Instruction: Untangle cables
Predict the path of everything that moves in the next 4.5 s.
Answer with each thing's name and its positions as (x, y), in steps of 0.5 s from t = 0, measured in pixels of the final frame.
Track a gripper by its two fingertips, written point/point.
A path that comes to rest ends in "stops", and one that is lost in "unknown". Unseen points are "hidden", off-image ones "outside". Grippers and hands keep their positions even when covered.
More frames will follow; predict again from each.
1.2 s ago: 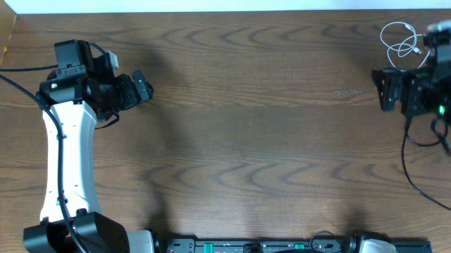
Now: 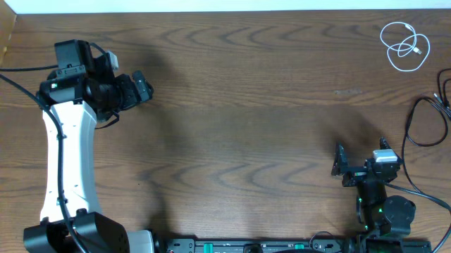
robot's left gripper: (120, 104)/(151, 89) (120, 104)/(151, 89) (120, 104)/(151, 89) (99, 104)/(135, 89) (79, 114)/(125, 104) (124, 131)/(163, 131) (128, 143)/(166, 143) stops

